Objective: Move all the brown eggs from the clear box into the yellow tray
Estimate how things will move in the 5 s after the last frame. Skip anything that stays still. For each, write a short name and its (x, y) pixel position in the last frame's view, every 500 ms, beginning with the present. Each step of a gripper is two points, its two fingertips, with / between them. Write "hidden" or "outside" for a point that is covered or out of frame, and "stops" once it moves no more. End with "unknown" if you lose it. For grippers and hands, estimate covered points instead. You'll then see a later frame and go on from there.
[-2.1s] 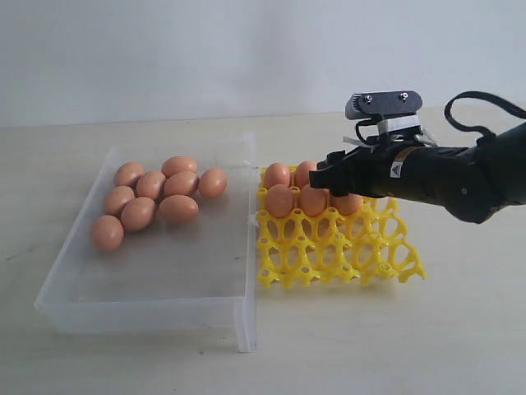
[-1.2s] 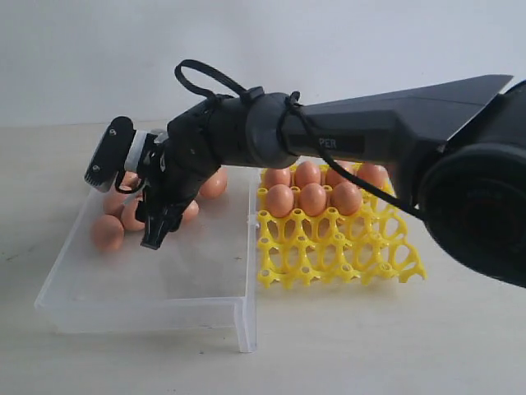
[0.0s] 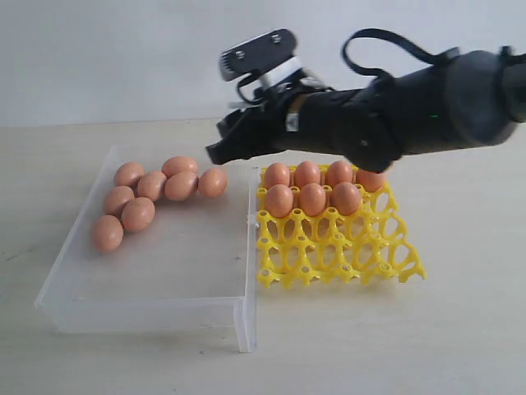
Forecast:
robot's right gripper: (219, 130)/(249, 114) (336, 132)/(368, 124) (346, 156)/(377, 151) (369, 147)/(400, 143) (359, 158)/(388, 153) (356, 158)/(385, 154) (352, 148)/(383, 143) (186, 63)/(224, 64) (135, 141)/(173, 125) (115, 209)/(156, 212) (122, 210)/(158, 214)

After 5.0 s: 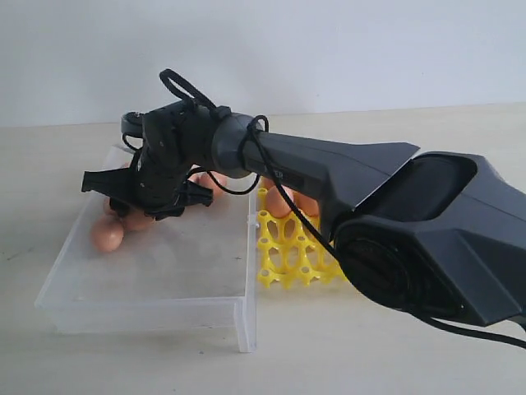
brown egg: (138, 214) hidden (277, 170) (286, 191) (282, 210) (282, 226) stops
brown egg: (107, 234) (107, 234) (107, 234) (107, 234) (107, 234) (107, 234) (107, 233) (108, 232) hidden (312, 168) (313, 179)
robot's right gripper: (122, 210)/(158, 214) (135, 159)/(171, 150) (261, 189)/(291, 171) (273, 212)/(302, 196) (265, 214)/(298, 195) (228, 169)/(265, 154) (85, 211)/(128, 206) (92, 238)/(131, 229) (97, 226)/(133, 214) (235, 166)/(268, 146) (303, 203)/(333, 183)

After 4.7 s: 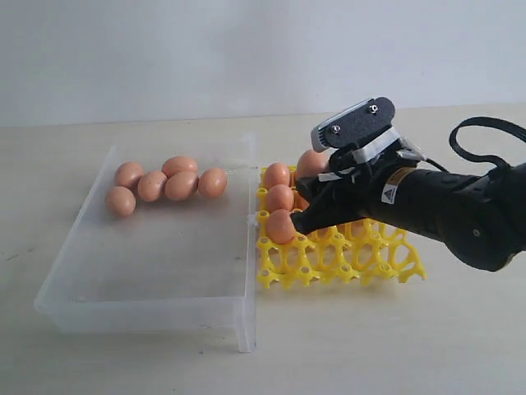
brown egg: (312, 168) (313, 187) (316, 211) (319, 224) stops
brown egg: (213, 183) (213, 183) (213, 183) (213, 183) (213, 183) (213, 183) (214, 184) (210, 137) (279, 150) (349, 177) (354, 198)
robot's right gripper: (295, 185)/(327, 166) (302, 212)/(332, 192) (303, 207)/(338, 182) (256, 158)/(293, 143) (186, 162)/(224, 170) (197, 157)/(233, 162) (199, 178)/(230, 180) (190, 136)/(223, 133) (292, 121)/(325, 110) (331, 188)/(362, 175) (339, 203)/(371, 190)

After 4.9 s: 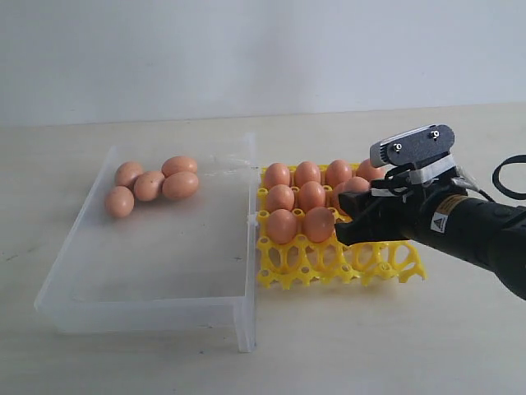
brown egg: (354, 194) (352, 212) (352, 220) stops
brown egg: (180, 185) (180, 185) (180, 185) (180, 185) (178, 174) (173, 154) (189, 123) (313, 125) (388, 176) (396, 204) (391, 218)
robot's right gripper: (340, 200)/(372, 187) (340, 160)/(373, 149) (210, 154)/(250, 146) (175, 157)/(208, 179) (166, 161)/(195, 184) (168, 178)/(195, 194) (162, 116)/(196, 120) (310, 128)/(345, 115) (388, 189)/(422, 174) (374, 217)/(405, 201) (374, 198)/(410, 178)

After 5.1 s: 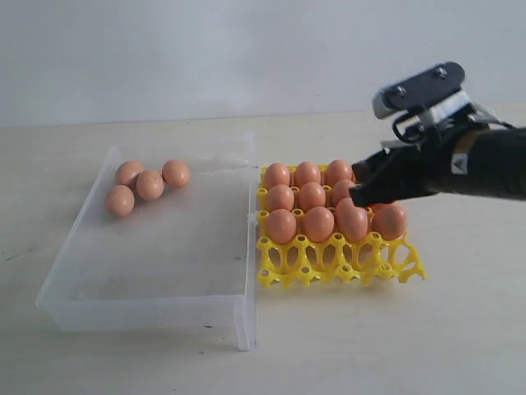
robot's right gripper: (356, 174)/(393, 155) (169, 160)/(209, 154) (151, 166)/(188, 162) (162, 165)/(196, 160) (166, 176)/(191, 168) (172, 157)/(172, 157) (154, 156)/(172, 149) (139, 178)/(171, 164) (127, 185)/(157, 170) (132, 187)/(159, 172) (139, 192)/(169, 178)

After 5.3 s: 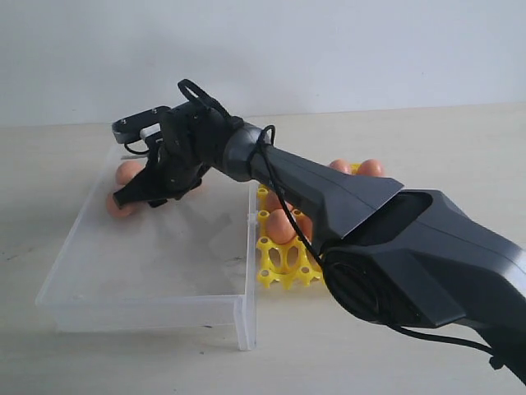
brown egg: hidden (159, 169) (155, 178) (152, 180) (153, 182) (155, 180) (146, 163) (145, 133) (219, 164) (281, 199) (281, 221)
brown egg: (190, 179) (187, 169) (182, 170) (179, 171) (181, 171) (185, 172) (179, 176) (165, 193) (145, 218) (123, 245) (95, 272)
robot's right gripper: (151, 200)/(175, 189) (156, 165)/(156, 165) (153, 161)/(159, 159) (120, 162)/(158, 155) (133, 180)/(168, 170) (141, 187)/(171, 177) (127, 185)/(158, 170) (96, 131)/(131, 112) (197, 180)/(230, 151) (275, 219)/(308, 197) (263, 242)/(295, 224)

